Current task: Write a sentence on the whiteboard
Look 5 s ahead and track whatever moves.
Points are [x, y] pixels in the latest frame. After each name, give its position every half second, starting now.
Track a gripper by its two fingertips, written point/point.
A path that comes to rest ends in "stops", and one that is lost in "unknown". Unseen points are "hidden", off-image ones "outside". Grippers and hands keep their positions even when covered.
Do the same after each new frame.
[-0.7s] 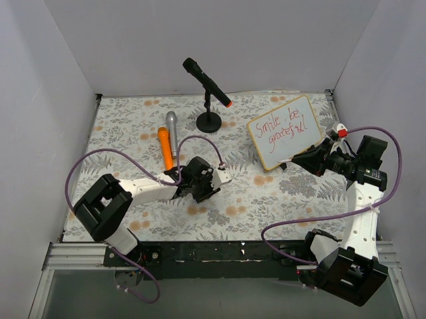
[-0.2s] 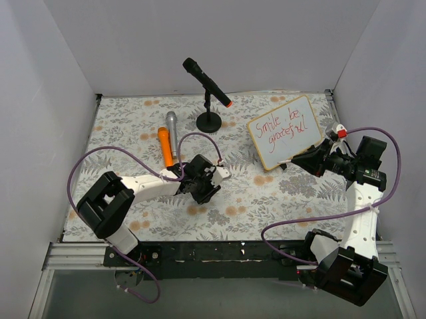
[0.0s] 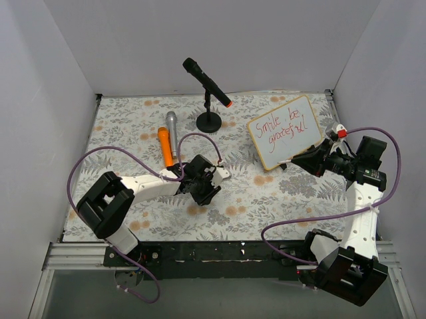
white marker pen: [293, 159] [293, 159] [293, 159] [293, 159] [292, 159] [285, 162] [275, 167] [265, 172] [259, 176] [253, 181] [252, 181]
red marker cap: hidden hidden [208, 199] [209, 198] [209, 198] [215, 195] [224, 190] [232, 187] [235, 189] [238, 192] [239, 192]
robot's left gripper: [207, 199]/[209, 203] [208, 198]/[213, 202] [208, 198]/[211, 200] [208, 198]/[213, 201] [209, 198]/[211, 199] [216, 193]/[217, 194] [224, 185]/[226, 187] [232, 191]/[233, 193] [237, 191]/[238, 193] stops
robot's right gripper: [292, 158]/[293, 156] [292, 158]/[293, 156] [292, 158]/[293, 156] [292, 157]/[293, 156] [292, 157]/[293, 156] [284, 160]/[284, 159] [272, 166]/[273, 165] [262, 170]/[262, 169] [254, 175]/[254, 174] [251, 177]/[251, 177] [248, 181]/[248, 180]

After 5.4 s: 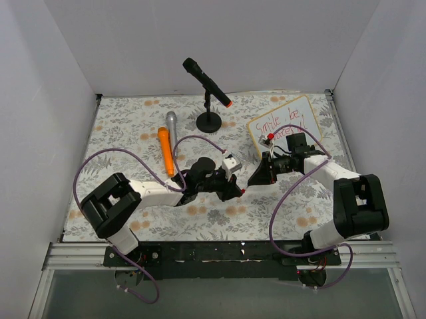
white marker pen: [252, 181] [250, 184] [249, 185] [249, 185] [249, 185] [246, 180] [239, 177] [221, 177] [212, 174] [219, 185] [219, 185]
red marker cap: [241, 193] [240, 195] [240, 195] [241, 195] [242, 195] [240, 190] hidden [217, 192] [207, 187] [208, 194] [208, 194]
robot's left gripper: [241, 192]/[243, 193] [240, 187]/[244, 193] [230, 188]/[238, 200] [235, 194]/[241, 204] [245, 196]/[245, 197] [243, 191]/[244, 192] [241, 187]/[242, 188] [220, 196]/[221, 197] [205, 190]/[208, 190] [194, 167]/[214, 169] [177, 132]/[199, 134]
robot's right gripper: [247, 182]/[247, 181] [246, 184]/[246, 183] [246, 184]/[246, 183] [246, 185]/[246, 184] [246, 185]/[246, 184] [242, 180]/[242, 179] [239, 181]/[239, 174] [250, 158]/[251, 145] [268, 163]/[276, 149] [278, 152]/[294, 138] [298, 129]/[323, 121]

